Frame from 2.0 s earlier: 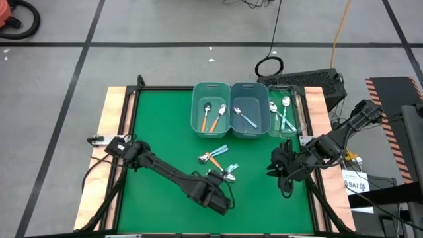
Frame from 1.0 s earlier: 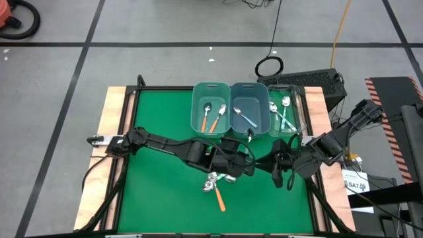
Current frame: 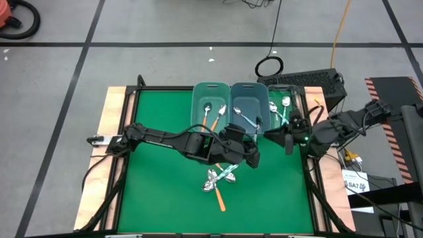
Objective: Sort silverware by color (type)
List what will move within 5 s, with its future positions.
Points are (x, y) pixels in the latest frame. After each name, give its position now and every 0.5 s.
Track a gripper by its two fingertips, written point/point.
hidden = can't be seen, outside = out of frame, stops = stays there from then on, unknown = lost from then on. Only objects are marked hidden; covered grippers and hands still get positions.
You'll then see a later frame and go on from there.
blue-handled spoon: (256, 132) (256, 131) (255, 132) (254, 131) (254, 123) (252, 117) (248, 111) (246, 112) (246, 116) (245, 121) (245, 123)
robot's left gripper: (255, 141)/(257, 142) (254, 139)/(256, 141) (252, 140)/(254, 141) (249, 139)/(255, 143) (244, 144)/(251, 150) (227, 131)/(233, 140) (219, 121)/(225, 129) (216, 111)/(220, 116) (216, 110)/(220, 116) (216, 110)/(220, 116) (208, 116)/(212, 123)
robot's right gripper: (264, 135)/(265, 133) (259, 133)/(261, 129) (253, 132)/(254, 130) (253, 128)/(253, 128) (253, 120)/(253, 120) (253, 108)/(253, 108) (246, 103)/(246, 103) (242, 106)/(242, 106) (242, 109)/(242, 109) (242, 110)/(244, 109) (241, 98)/(244, 96)

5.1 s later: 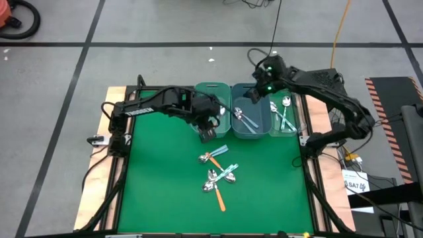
robot's left gripper: (209, 118)/(212, 126) (221, 137)/(222, 145) (219, 173)/(221, 181) (219, 166)/(222, 173) (223, 168)/(227, 174) (222, 168)/(227, 172) (220, 174)/(225, 178) (227, 170)/(232, 174) (220, 170)/(225, 174) stops
robot's right gripper: (242, 95)/(245, 93) (249, 108)/(252, 105) (251, 137)/(254, 133) (256, 148)/(259, 144) (269, 167)/(269, 161) (279, 173)/(278, 166) (279, 173)/(279, 166) (277, 170)/(277, 163) stops

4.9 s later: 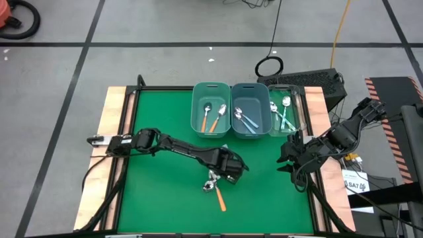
mint-handled spoon: (221, 177) (221, 177) (220, 177) (223, 174) (224, 169) (224, 166) (223, 162) stops
robot's left gripper: (221, 169)/(224, 171) (220, 169)/(224, 172) (217, 170)/(220, 172) (223, 169)/(223, 169) (231, 164)/(231, 165) (231, 163)/(231, 165) (234, 161)/(234, 162) (233, 160)/(233, 161) (233, 158)/(233, 159) (233, 158)/(233, 159) (233, 152)/(235, 159)
robot's right gripper: (277, 169)/(277, 162) (277, 169)/(277, 162) (277, 169)/(277, 162) (277, 169)/(277, 162) (275, 169)/(275, 162) (266, 166)/(266, 159) (252, 157)/(252, 148) (246, 158)/(246, 148) (243, 162)/(243, 152) (242, 159)/(242, 155) (242, 157)/(242, 155)

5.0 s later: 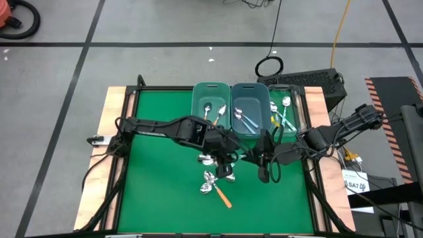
mint-handled spoon: (224, 159) (226, 153) (251, 115) (276, 98) (288, 106) (284, 117) (278, 119) stops
robot's left gripper: (233, 152)/(235, 159) (223, 131)/(226, 141) (215, 104)/(219, 113) (211, 86)/(216, 94) (208, 78)/(214, 86) (207, 83)/(212, 91) (209, 94)/(214, 103) (207, 107)/(212, 116) (208, 143)/(210, 154) (226, 166)/(230, 175) (229, 182)/(231, 188)
robot's right gripper: (242, 157)/(242, 155) (244, 152)/(244, 150) (263, 120)/(264, 118) (281, 102)/(283, 101) (292, 104)/(293, 104) (286, 115)/(288, 115) (284, 119)/(286, 118) (278, 119)/(285, 119) (261, 117)/(264, 115) (267, 145)/(269, 140) (276, 158)/(277, 152)

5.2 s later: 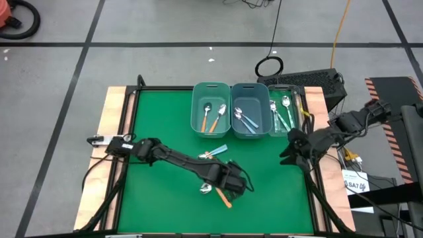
mint-handled spoon: (217, 178) (217, 178) (218, 178) (218, 178) (220, 175) (233, 181) (244, 186) (246, 184) stops
robot's left gripper: (225, 177)/(228, 182) (218, 171)/(223, 176) (217, 173)/(223, 180) (219, 176)/(220, 178) (223, 173)/(224, 174) (233, 178)/(234, 180) (247, 187)/(247, 188) (249, 183)/(249, 185) (248, 183)/(249, 184) (248, 180)/(250, 184) (249, 179)/(251, 186)
robot's right gripper: (280, 163)/(280, 157) (285, 167)/(284, 160) (284, 165)/(283, 158) (282, 164)/(282, 157) (280, 163)/(280, 157) (274, 164)/(273, 157) (270, 171)/(268, 161) (266, 179)/(264, 168) (263, 176)/(263, 173) stops

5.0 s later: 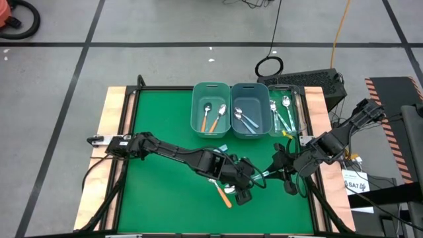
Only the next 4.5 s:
mint-handled spoon: (247, 182) (251, 184) (260, 175) (267, 141) (274, 108) (285, 106) (295, 110) (291, 113) (288, 114) (285, 113)
robot's left gripper: (249, 179)/(251, 186) (250, 176)/(254, 186) (248, 167)/(253, 178) (240, 146)/(244, 157) (232, 139)/(236, 150) (221, 141)/(224, 152) (221, 131)/(225, 142) (222, 125)/(225, 136) (225, 131)/(228, 142) (225, 138)/(228, 149)
robot's right gripper: (264, 176)/(264, 174) (268, 178)/(268, 176) (277, 170)/(276, 167) (285, 136)/(286, 134) (289, 114)/(290, 113) (301, 103)/(303, 103) (299, 113)/(301, 113) (294, 117)/(296, 116) (290, 118)/(292, 118) (289, 118)/(291, 118)

